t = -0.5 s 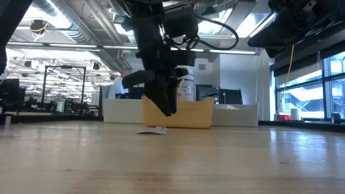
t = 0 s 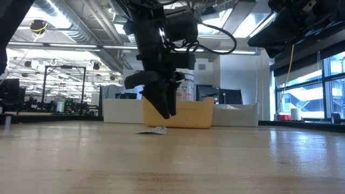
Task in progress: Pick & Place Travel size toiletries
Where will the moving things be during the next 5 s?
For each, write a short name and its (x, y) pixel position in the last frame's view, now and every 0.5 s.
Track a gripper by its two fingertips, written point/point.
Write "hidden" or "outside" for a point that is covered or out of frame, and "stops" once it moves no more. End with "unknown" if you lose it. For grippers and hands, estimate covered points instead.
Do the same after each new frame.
small foil sachet: (153, 131) (154, 131) (154, 132) (162, 122) (173, 104) (185, 87) (189, 79) (180, 92) hidden hidden hidden
robot's left gripper: (172, 114)/(167, 118) (169, 122)/(163, 124) (166, 131)/(162, 132) (166, 130)/(166, 130) (169, 128)/(169, 128) (183, 97)/(183, 97) (187, 79)/(187, 79) (175, 91)/(175, 91) (173, 95)/(176, 95) (178, 69)/(182, 66) (173, 21)/(174, 19)
robot's right gripper: (249, 43)/(248, 44) (249, 42)/(248, 45) (250, 42)/(249, 43) (250, 42)/(249, 44) (250, 41)/(248, 44) (250, 42)/(249, 43) (250, 42)/(249, 44) (250, 41)/(248, 44) (250, 42)/(249, 44) (243, 38)/(242, 40) (241, 25)/(240, 28)

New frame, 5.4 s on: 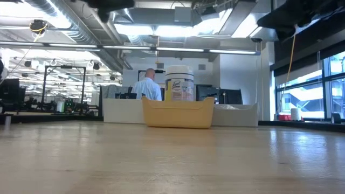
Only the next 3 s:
robot's left gripper: (137, 5)/(137, 5) (104, 8)/(104, 8) (87, 23)/(87, 23) (83, 29)/(83, 29) (86, 35)/(86, 35) stops
robot's right gripper: (257, 25)/(256, 26) (273, 21)/(272, 21) (278, 34)/(278, 35) (276, 42)/(276, 42) (274, 59)/(273, 59) stops

